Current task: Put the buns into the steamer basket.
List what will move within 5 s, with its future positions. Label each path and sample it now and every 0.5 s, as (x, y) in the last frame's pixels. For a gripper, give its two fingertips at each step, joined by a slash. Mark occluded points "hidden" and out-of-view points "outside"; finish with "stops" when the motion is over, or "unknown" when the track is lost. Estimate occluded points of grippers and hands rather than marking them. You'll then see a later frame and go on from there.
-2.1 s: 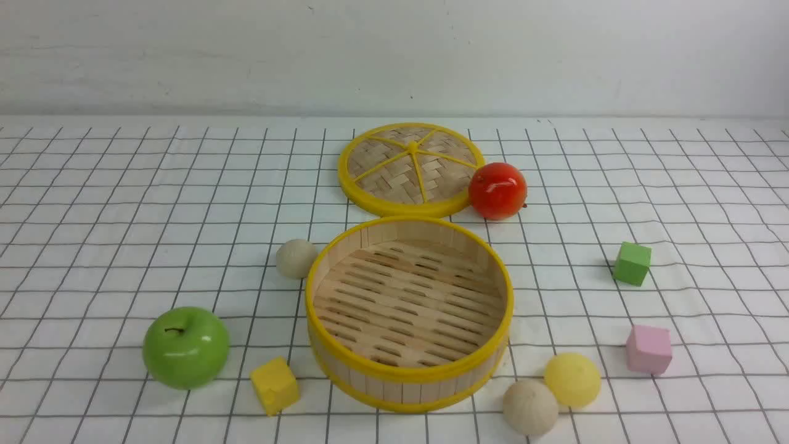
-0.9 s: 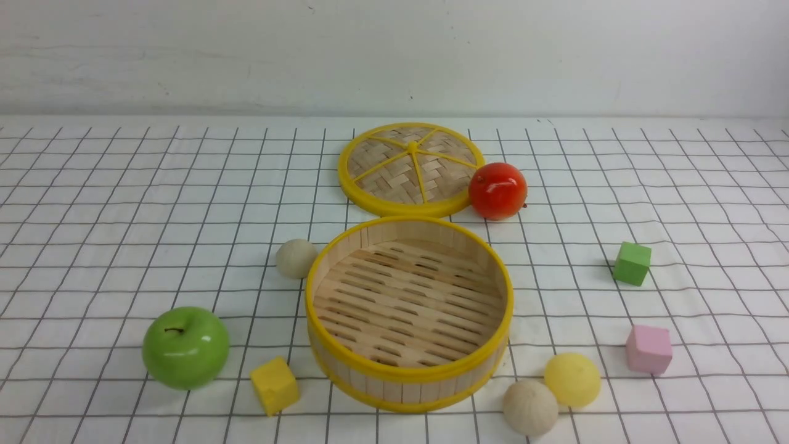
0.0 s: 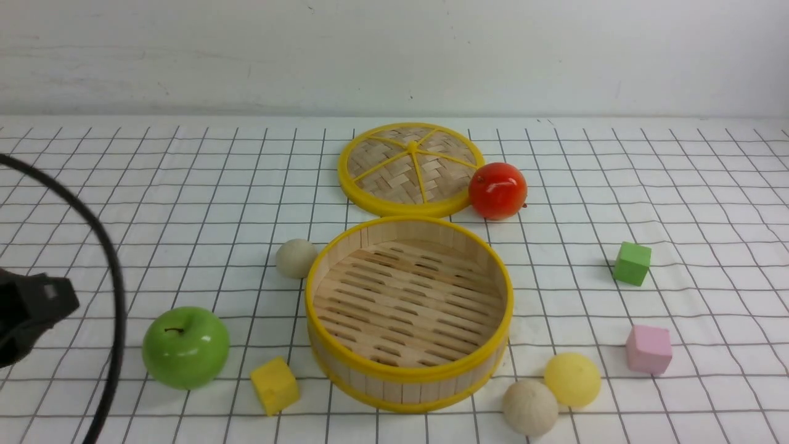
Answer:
white bun: (296, 259) (296, 259) (296, 259) (295, 259) (316, 223) (340, 220) (357, 255) (366, 271) stops
robot's left gripper: (33, 306)/(65, 294) (186, 267)/(212, 259) (281, 233)/(303, 230) (288, 247)/(307, 246) (292, 218)/(292, 218) (366, 248)/(367, 248) (332, 231)/(367, 235) outside outside outside outside

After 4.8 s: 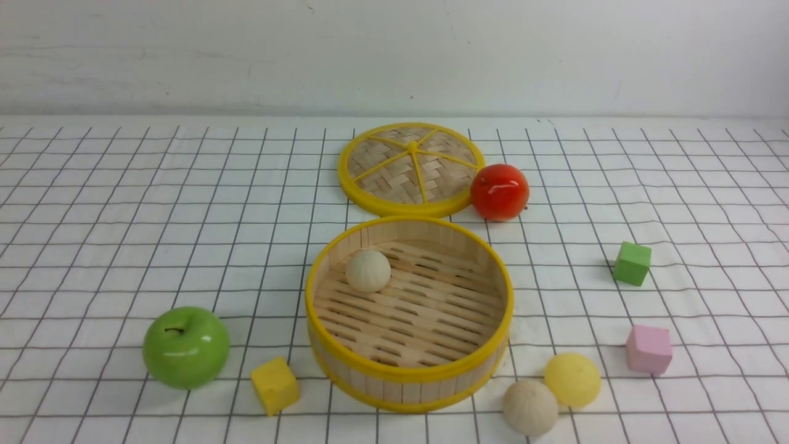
yellow bun: (572, 380) (572, 380) (572, 380) (572, 380) (572, 380) (572, 380) (572, 380) (572, 380) (572, 380) (526, 311) (480, 242)
robot's right gripper: outside outside outside outside outside outside (741, 283)/(770, 287) (572, 368)/(594, 365) (560, 371)/(581, 367) (558, 331)/(559, 331) (492, 200)/(493, 200)

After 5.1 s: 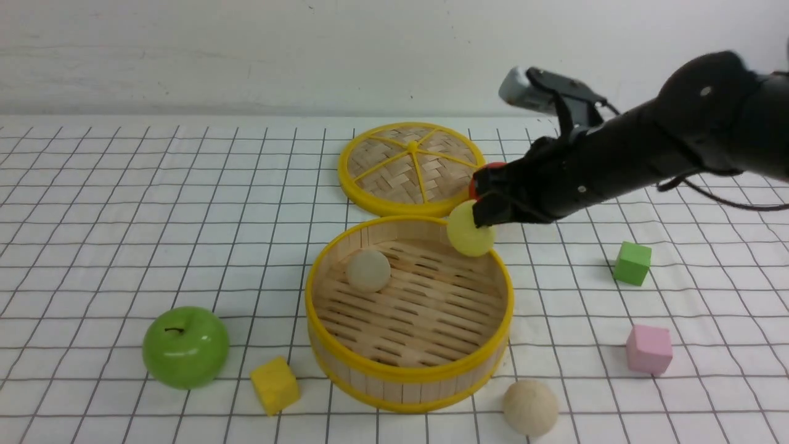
yellow bun: (471, 228) (456, 262) (456, 268) stops
white bun: (530, 407) (530, 407) (530, 407) (530, 407) (530, 407) (531, 409) (515, 337) (480, 327) (444, 318) stops
robot's right gripper: (478, 216)/(479, 216) (460, 248)/(476, 250) (566, 190)/(606, 183) (518, 385)/(556, 363) (524, 402)/(553, 386) (522, 407)/(542, 397) (517, 336)/(520, 334) (448, 300)/(452, 299) (445, 307)/(481, 300) (580, 250)/(603, 246) outside

